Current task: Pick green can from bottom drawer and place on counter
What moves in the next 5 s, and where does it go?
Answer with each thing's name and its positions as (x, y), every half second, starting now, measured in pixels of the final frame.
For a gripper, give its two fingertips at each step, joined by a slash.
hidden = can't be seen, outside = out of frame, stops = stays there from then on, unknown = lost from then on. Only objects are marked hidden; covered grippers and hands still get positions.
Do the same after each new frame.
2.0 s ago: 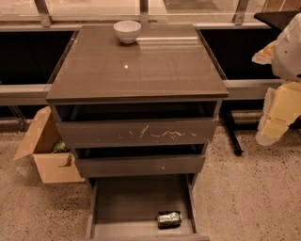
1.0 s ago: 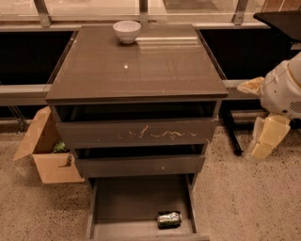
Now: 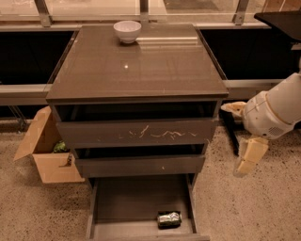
robot gripper with yellow fingers: (222, 107)/(238, 175) (214, 121)/(233, 184) (207, 134)/(227, 191) (205, 137)/(225, 193) (200, 146)/(217, 199) (193, 157)/(207, 208) (187, 165)/(198, 212) (185, 166)/(197, 214) (183, 173)/(194, 218) (181, 177)/(191, 221) (178, 181)/(188, 224)

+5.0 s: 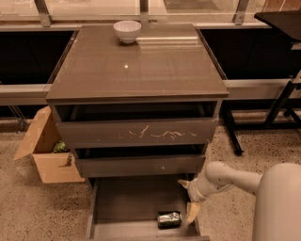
green can: (169, 219) (169, 219) (169, 219) (169, 219) (169, 219) (169, 219) (169, 219) (168, 218) (163, 215) (165, 211) (166, 210)
robot gripper with yellow fingers: (178, 181)/(188, 224) (175, 184)/(184, 225) (171, 186)/(180, 226) (168, 189)/(177, 228) (167, 189)/(176, 229) (167, 190)/(176, 229) (165, 192)/(174, 230) (163, 196)/(173, 229) (163, 204)/(167, 223) (164, 201)/(169, 219) (166, 200)/(170, 218)

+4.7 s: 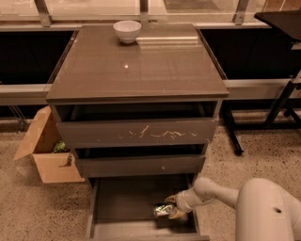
green can: (166, 210) (167, 210) (167, 205) (168, 201) (169, 197) (171, 194) (172, 185) (173, 178) (175, 172) (177, 160) (180, 144)
robot gripper with yellow fingers: (165, 200)/(169, 218) (166, 200)/(171, 218) (166, 195)/(172, 215) (167, 191)/(173, 211) (167, 186)/(174, 207) (169, 183)/(176, 204) (170, 172)/(179, 195) (170, 165)/(180, 188) (171, 158)/(182, 181) (173, 145)/(186, 168) (174, 129)/(189, 152)

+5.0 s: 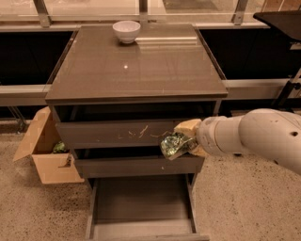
green can: (180, 144) (181, 133) (182, 122) (186, 87) (186, 78) (184, 67) (182, 56) (179, 48) (174, 46) (170, 43) (167, 40)
robot gripper with yellow fingers: (174, 129)/(189, 152) (176, 118)/(191, 142) (178, 107)/(193, 131) (182, 71)/(196, 96) (182, 62)/(197, 87) (181, 52)/(192, 78) (180, 41)/(187, 68) (179, 34)/(182, 60) (174, 33)/(178, 58) (172, 31)/(173, 56) (170, 29)/(169, 54)

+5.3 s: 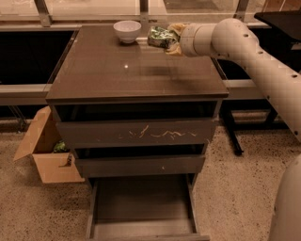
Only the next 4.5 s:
green can: (164, 38) (164, 39) (164, 40) (164, 47) (166, 53) (168, 59) (171, 63) (171, 62) (169, 62) (168, 62)
robot gripper with yellow fingers: (168, 27)/(166, 52) (170, 29)/(165, 52) (171, 32)/(164, 53) (171, 41)/(161, 58) (172, 50)/(162, 64) (173, 56)/(163, 68) (175, 59)/(166, 71) (178, 57)/(166, 71) (188, 52)/(167, 71) (194, 49)/(167, 70)

